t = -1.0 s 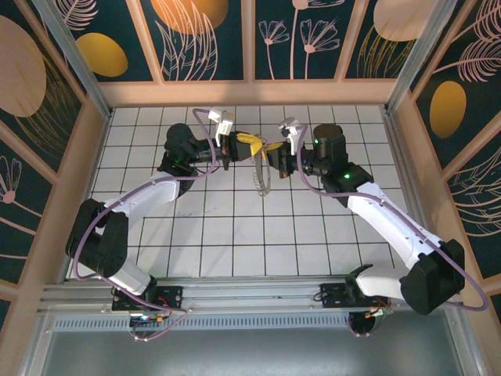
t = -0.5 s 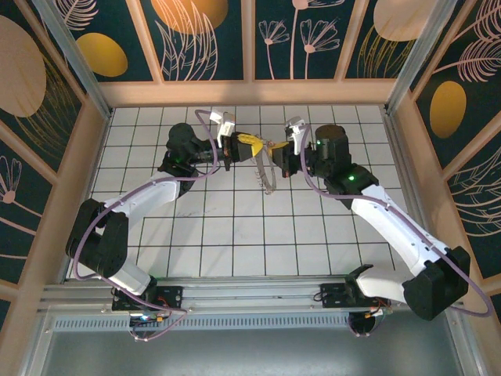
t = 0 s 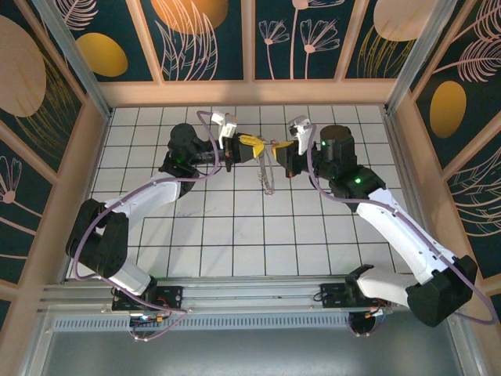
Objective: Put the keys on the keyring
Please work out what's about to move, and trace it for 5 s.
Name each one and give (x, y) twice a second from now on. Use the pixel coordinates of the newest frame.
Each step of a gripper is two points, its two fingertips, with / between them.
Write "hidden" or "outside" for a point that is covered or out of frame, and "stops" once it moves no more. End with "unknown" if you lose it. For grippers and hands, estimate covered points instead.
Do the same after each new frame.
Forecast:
metal key holder with rings: (266, 166) (266, 166) (266, 166) (266, 165) (266, 165) (267, 165) (265, 146) (252, 144) (246, 147) (245, 162) (248, 167)
key with red tag: (275, 145) (273, 144) (272, 142) (270, 141) (269, 140) (271, 139) (270, 126) (266, 133) (264, 157) (255, 183) (249, 196)
robot's left gripper: (263, 145)/(263, 145) (263, 145)/(263, 145) (263, 145)/(263, 145) (262, 144)/(262, 145) (262, 144)/(262, 144) (262, 144)/(262, 144) (259, 140)/(261, 147) (243, 137)/(248, 144) (234, 136)/(241, 143) (230, 142)/(238, 147) (227, 142)/(239, 149)
robot's right gripper: (275, 148)/(276, 148) (273, 145)/(273, 145) (272, 144)/(272, 144) (270, 144)/(270, 143) (271, 142)/(271, 142) (273, 142)/(273, 142) (270, 128)/(270, 128) (263, 116)/(263, 116) (262, 145)/(262, 145) (253, 184)/(253, 184) (241, 194)/(253, 193)

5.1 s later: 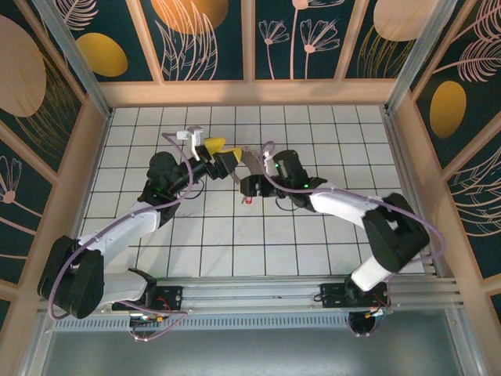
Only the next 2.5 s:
robot's left gripper: (225, 140)/(240, 149) (179, 142)/(206, 146) (130, 177)/(160, 170) (131, 178)/(160, 172) (135, 171)/(164, 168) (136, 170)/(164, 167)
robot's right gripper: (241, 186)/(255, 185) (284, 145)/(307, 149) (327, 154)/(354, 162) (345, 172)/(372, 181) (345, 170)/(371, 177) (343, 169)/(369, 175)

